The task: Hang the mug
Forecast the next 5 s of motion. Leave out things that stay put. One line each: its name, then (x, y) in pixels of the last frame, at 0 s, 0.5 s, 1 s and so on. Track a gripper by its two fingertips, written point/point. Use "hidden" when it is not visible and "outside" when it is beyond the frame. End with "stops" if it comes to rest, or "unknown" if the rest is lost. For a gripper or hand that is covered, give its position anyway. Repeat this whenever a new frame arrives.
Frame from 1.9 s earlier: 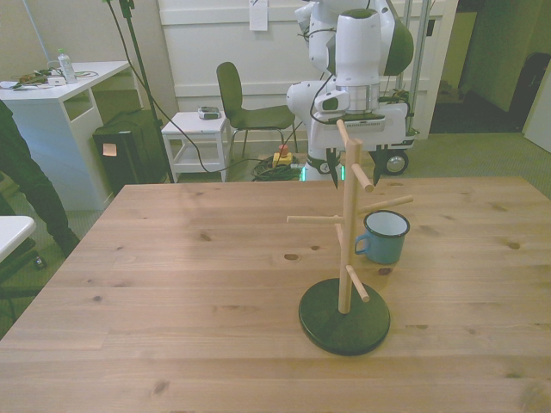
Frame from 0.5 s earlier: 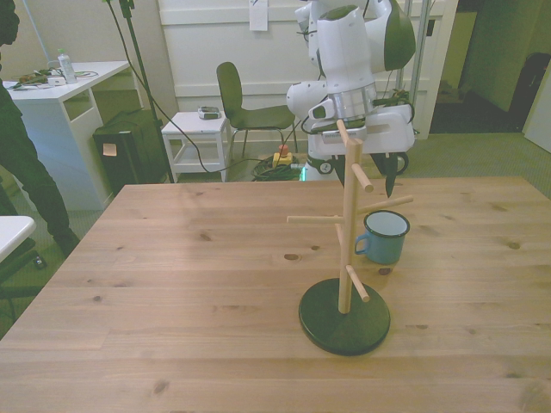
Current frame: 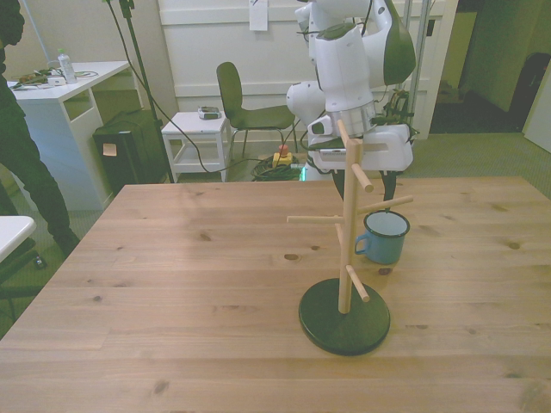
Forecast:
blue enamel mug: (384, 237) (384, 237) (384, 238) (385, 238) (387, 238) (388, 234) (387, 223) (378, 193) (373, 170) (375, 152) (378, 134)
gripper: (351, 205)/(385, 209) (359, 217)/(394, 222) (362, 224)/(396, 230) (365, 226)/(395, 231) (371, 227)/(388, 230) (375, 227)/(376, 228) (366, 213)/(366, 213) (361, 187)/(361, 187) (347, 171)/(347, 171) (357, 164)/(357, 164) (360, 138)/(360, 138)

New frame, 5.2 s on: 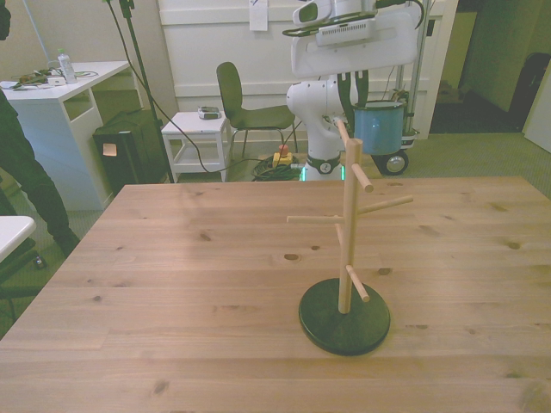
blue enamel mug: (379, 127) (324, 117) (279, 127) (268, 136) (259, 145) (255, 159) (261, 169) (280, 175) (286, 179) (278, 179) (280, 183)
gripper: (354, 128)/(354, 128) (303, 118)/(303, 118) (259, 129)/(259, 129) (252, 140)/(252, 140) (236, 144)/(236, 144) (227, 157)/(227, 157) (239, 168)/(239, 168) (259, 173)/(259, 173) (259, 175)/(259, 175) (253, 175)/(253, 175) (258, 179)/(258, 179)

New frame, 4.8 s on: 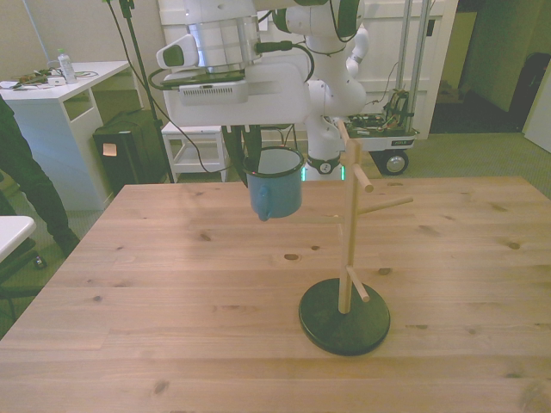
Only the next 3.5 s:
blue enamel mug: (275, 183) (288, 182) (289, 184) (291, 195) (308, 201) (316, 200) (318, 221) (317, 255)
gripper: (251, 181)/(251, 181) (264, 182)/(264, 182) (265, 184)/(265, 184) (267, 195)/(267, 195) (284, 201)/(284, 201) (294, 199)/(294, 199) (286, 191)/(292, 190) (232, 151)/(260, 149)

